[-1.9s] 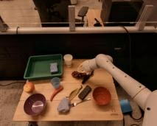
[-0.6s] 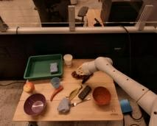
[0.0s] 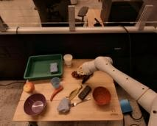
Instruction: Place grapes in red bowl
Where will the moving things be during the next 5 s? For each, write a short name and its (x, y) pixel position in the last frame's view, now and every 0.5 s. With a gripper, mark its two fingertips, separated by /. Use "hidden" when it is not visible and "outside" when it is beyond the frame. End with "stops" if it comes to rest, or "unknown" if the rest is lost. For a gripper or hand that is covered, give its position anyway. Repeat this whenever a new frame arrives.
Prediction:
bunch of dark red grapes: (79, 75) (79, 75) (79, 75) (79, 75) (79, 75) (79, 75) (79, 75) (80, 75) (80, 74) (81, 73) (84, 75)
robot's right gripper: (79, 76)/(75, 65) (80, 78)/(75, 64) (80, 79)/(75, 64) (79, 79)/(75, 65) (80, 79)/(77, 65) (79, 75)/(78, 70) (79, 73)/(79, 72) (78, 72)/(78, 71) (77, 69)/(77, 68) (80, 70)/(80, 69) (84, 71)/(83, 71)

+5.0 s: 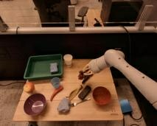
bunch of dark red grapes: (84, 75) (88, 78) (93, 82) (96, 84) (99, 88) (101, 90) (101, 91) (102, 93) (102, 95) stops
robot's right gripper: (84, 71)/(83, 71) (88, 74)/(87, 73) (93, 78)/(92, 77) (96, 81)/(96, 80) (100, 84)/(99, 83) (101, 87)/(101, 86) (105, 92)/(97, 82) (108, 95)/(96, 80) stops

